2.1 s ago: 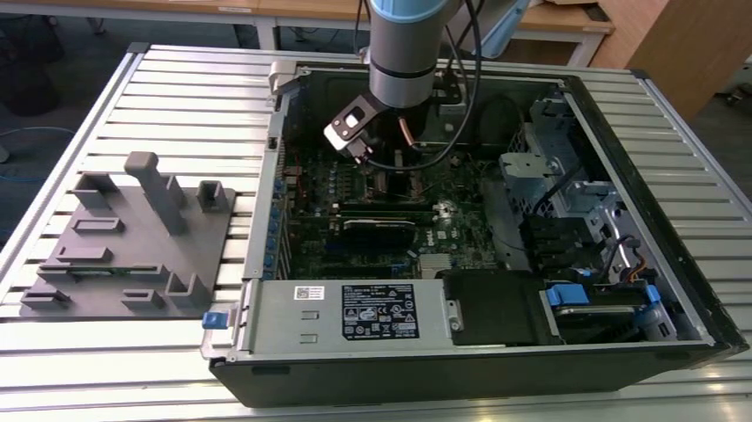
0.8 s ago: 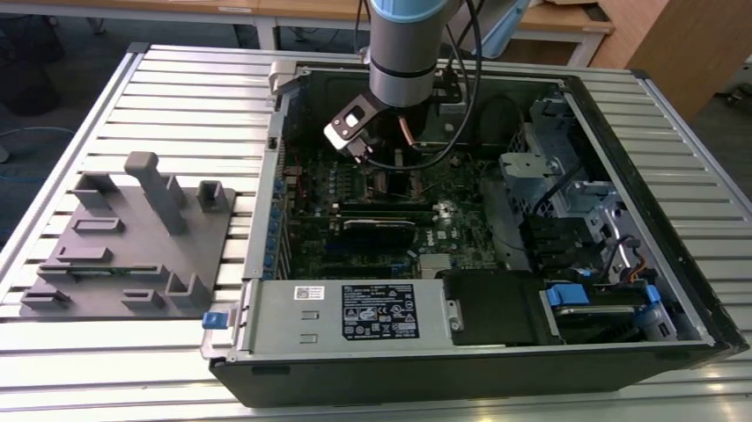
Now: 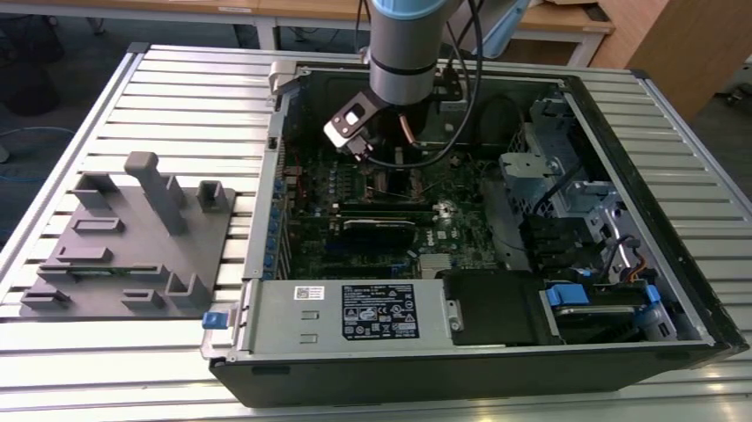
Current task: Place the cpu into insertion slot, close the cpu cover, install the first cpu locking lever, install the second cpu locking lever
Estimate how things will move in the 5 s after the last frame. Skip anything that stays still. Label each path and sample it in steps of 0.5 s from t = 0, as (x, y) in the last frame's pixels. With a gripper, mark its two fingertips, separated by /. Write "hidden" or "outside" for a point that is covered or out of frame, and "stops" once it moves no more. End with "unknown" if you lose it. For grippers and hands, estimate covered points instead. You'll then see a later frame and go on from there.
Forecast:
gripper: (393, 200)/(391, 173) (393, 200)/(391, 172) (393, 200)/(391, 172) (393, 198)/(391, 174) (393, 197)/(391, 173) (394, 196)/(391, 172) (393, 194)/(392, 174) (393, 190)/(392, 179) (393, 185)/(392, 183) stops

